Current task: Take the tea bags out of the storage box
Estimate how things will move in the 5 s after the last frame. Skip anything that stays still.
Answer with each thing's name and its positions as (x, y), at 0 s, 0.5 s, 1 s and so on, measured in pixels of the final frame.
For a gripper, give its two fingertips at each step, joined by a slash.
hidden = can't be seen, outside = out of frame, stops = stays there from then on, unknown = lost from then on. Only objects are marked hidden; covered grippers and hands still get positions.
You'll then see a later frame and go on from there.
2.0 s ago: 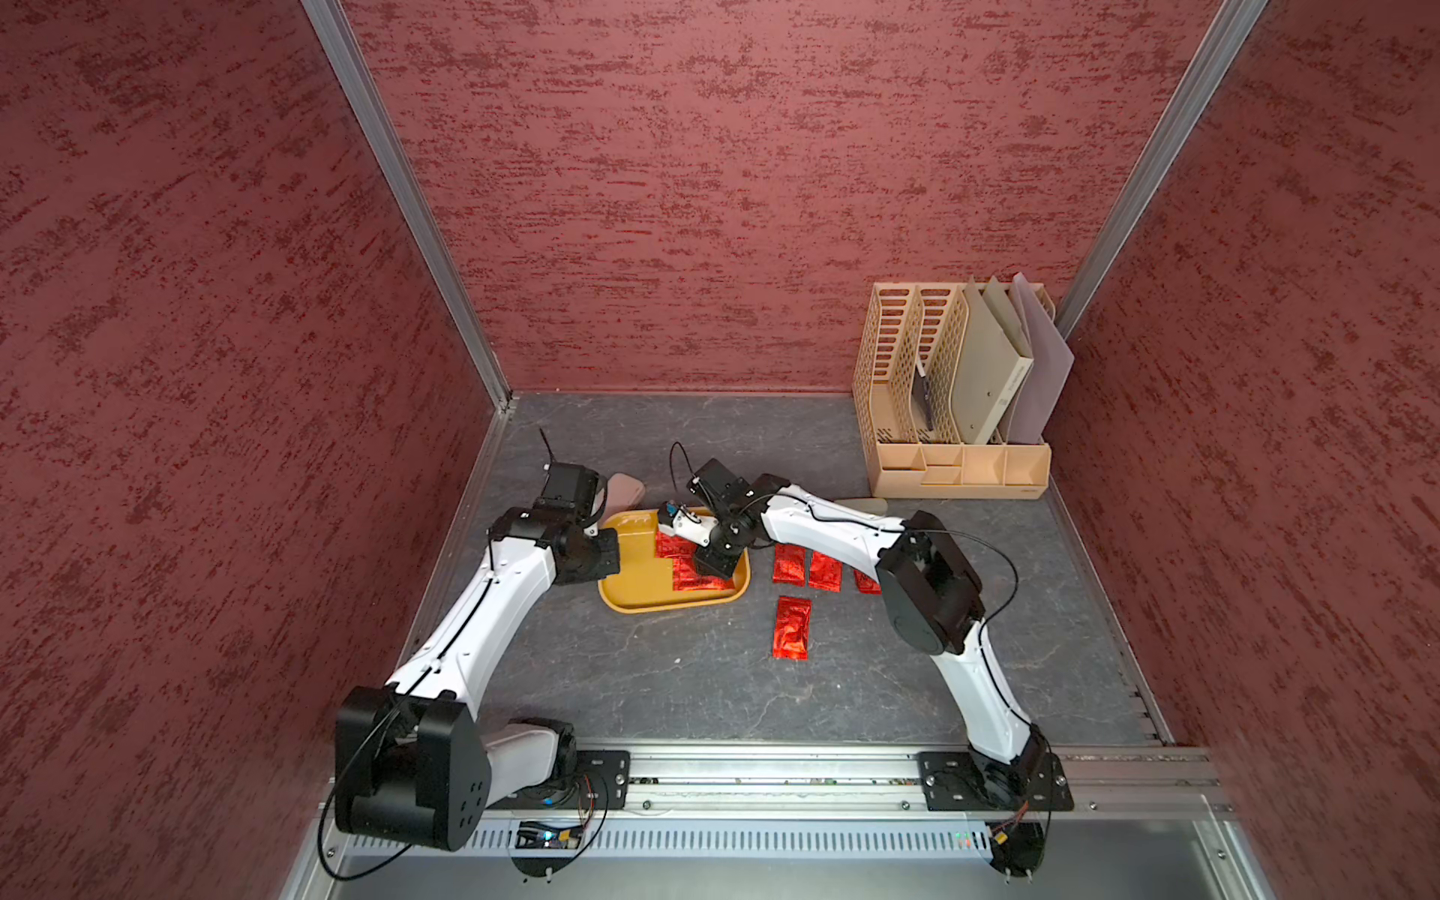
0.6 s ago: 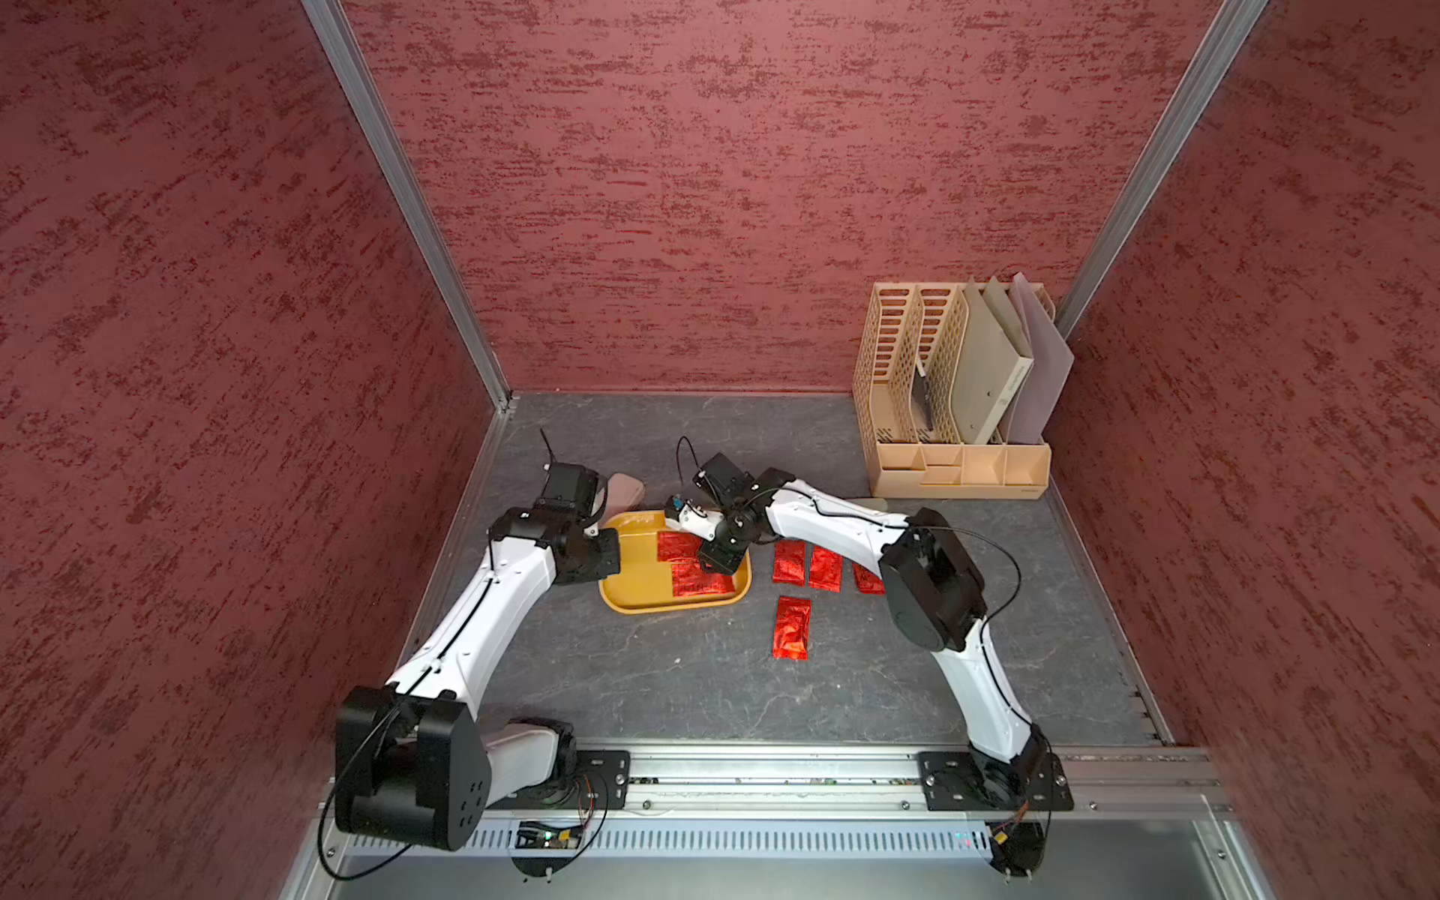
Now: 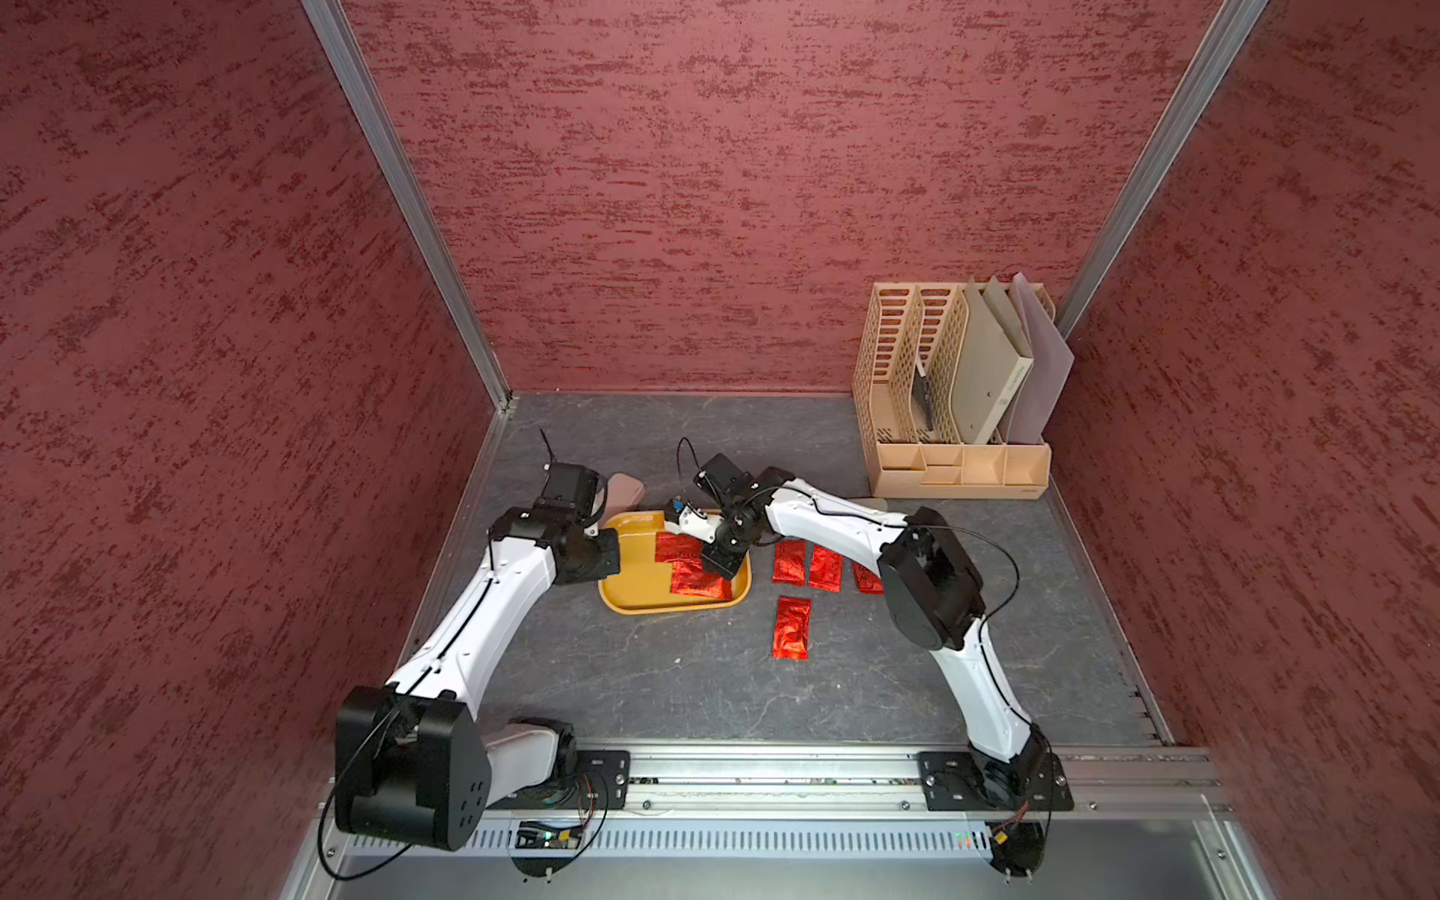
red tea bag: (700, 578) (709, 553) (786, 552) (839, 619) (828, 625) stops
right gripper: (716, 571)/(729, 576) (729, 550)/(740, 557) (807, 552)/(813, 559) (855, 610)/(859, 621) (844, 619)/(848, 628) (841, 620)/(846, 629) (844, 625)/(851, 634) (845, 625)/(853, 635) (843, 617)/(855, 632) (797, 560)/(814, 583) (721, 571)/(742, 576)

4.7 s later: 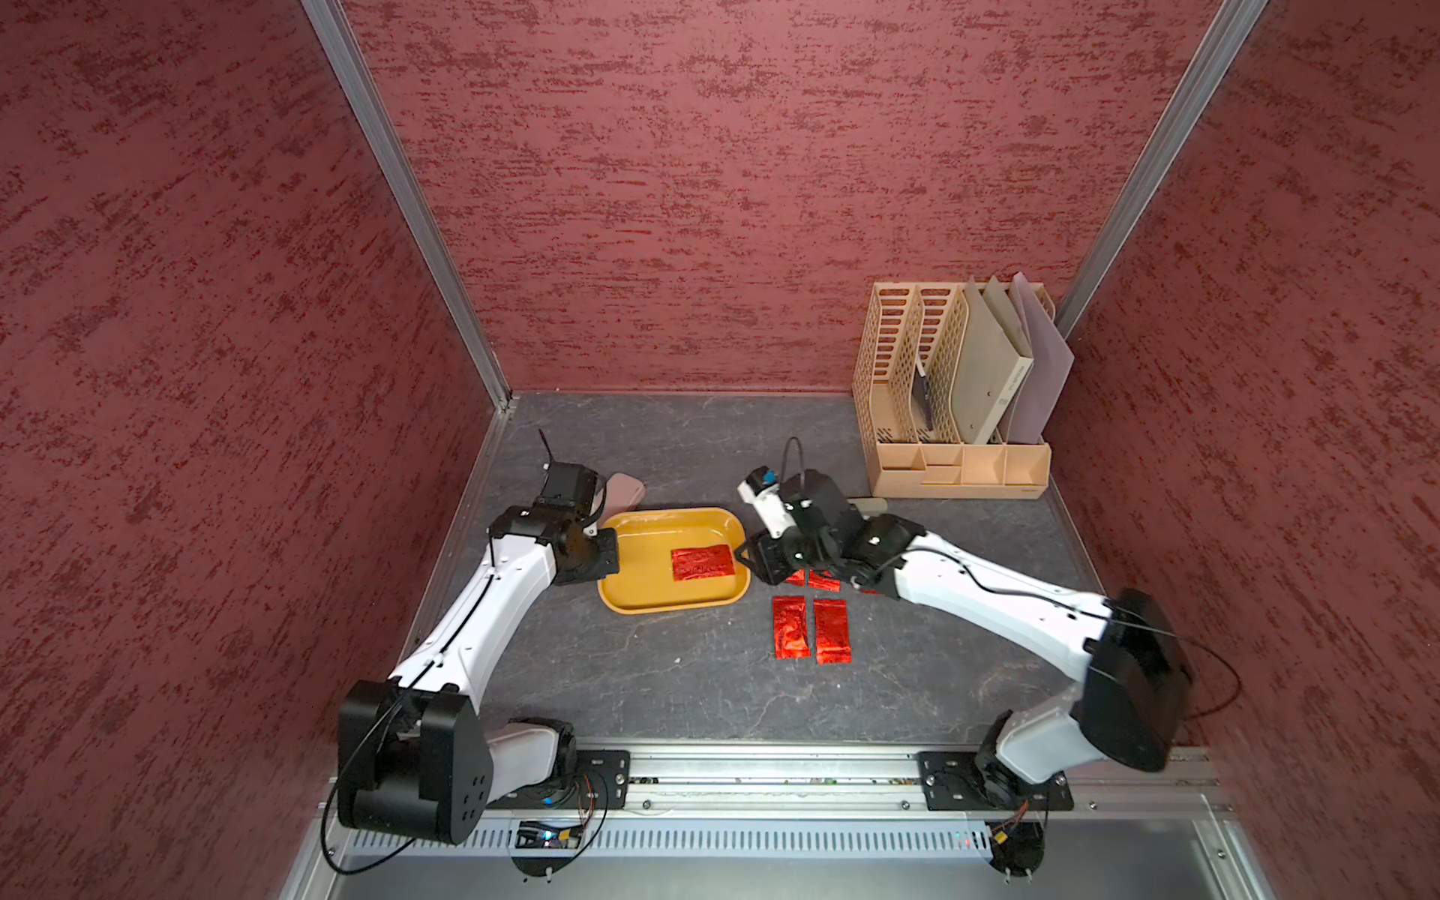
red tea bag: (702, 562) hidden hidden (700, 562) (700, 564) hidden hidden hidden (735, 543) (877, 635) (884, 651)
right gripper: (736, 553)/(763, 580) (712, 582)/(727, 572) (699, 593)/(712, 568) (696, 588)/(710, 564) (693, 582)/(706, 562) (694, 584)/(705, 567) (696, 584)/(705, 570) (695, 570)/(704, 560) (735, 554)/(744, 550) (867, 635)/(879, 631) (873, 653)/(887, 649)

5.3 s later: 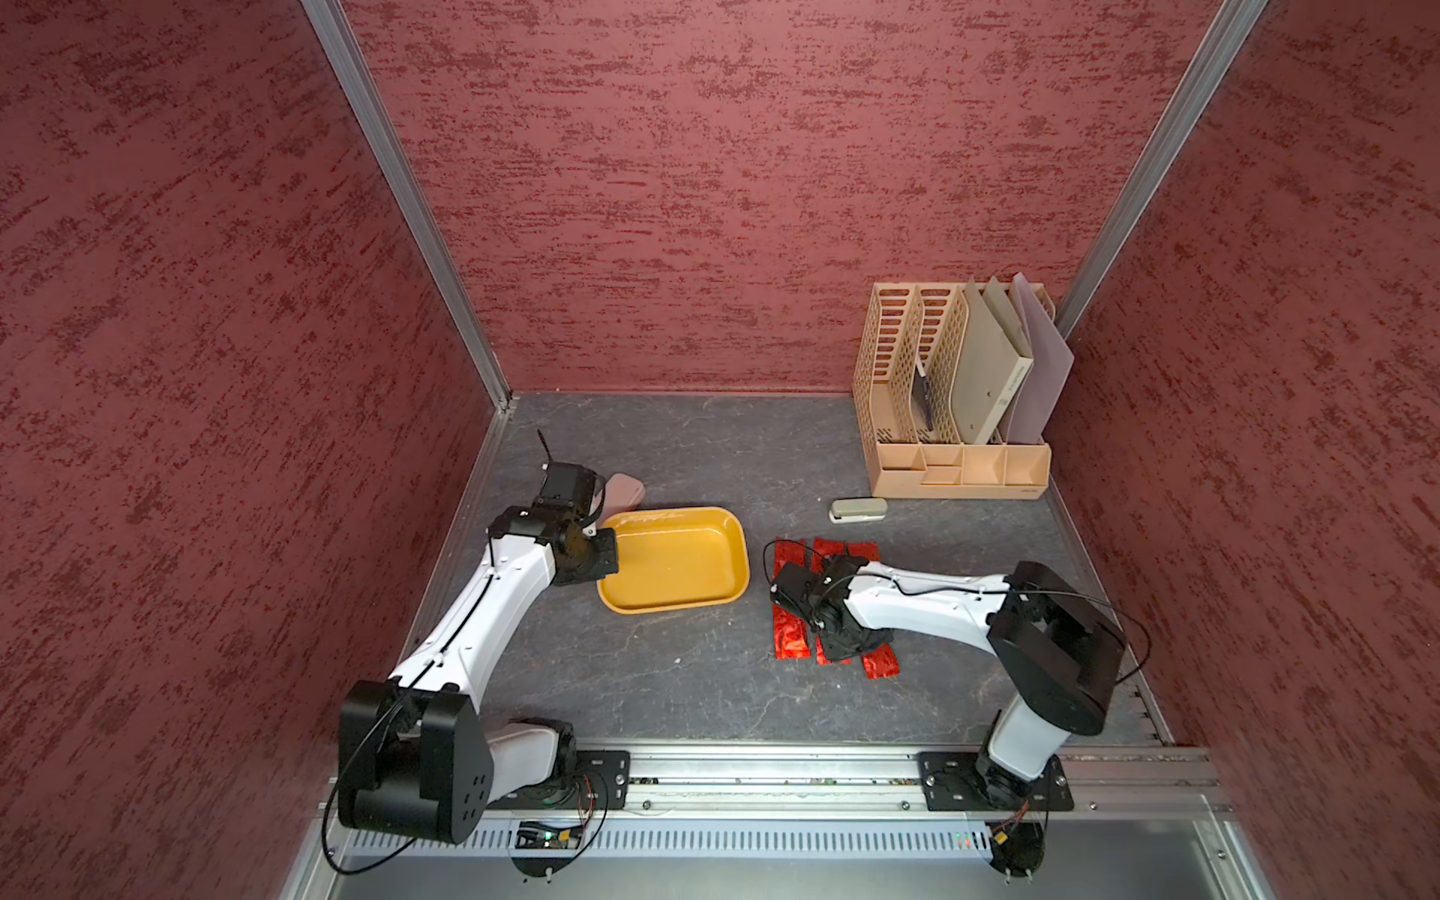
left gripper: (610, 565)/(601, 567) (610, 565)/(601, 567) (610, 565)/(601, 567) (610, 565)/(601, 567) (610, 565)/(601, 567) (610, 565)/(601, 567) (610, 567)/(599, 571) (622, 554)/(584, 561) (620, 519)/(538, 526) (610, 517)/(536, 527) (610, 499)/(542, 506)
right gripper: (866, 650)/(882, 643) (868, 641)/(886, 634) (868, 639)/(888, 632) (868, 638)/(889, 632) (867, 637)/(891, 630) (863, 626)/(893, 622) (858, 594)/(887, 597) (857, 548)/(876, 583) (893, 529)/(971, 529) (914, 515)/(990, 518) (928, 490)/(1002, 500)

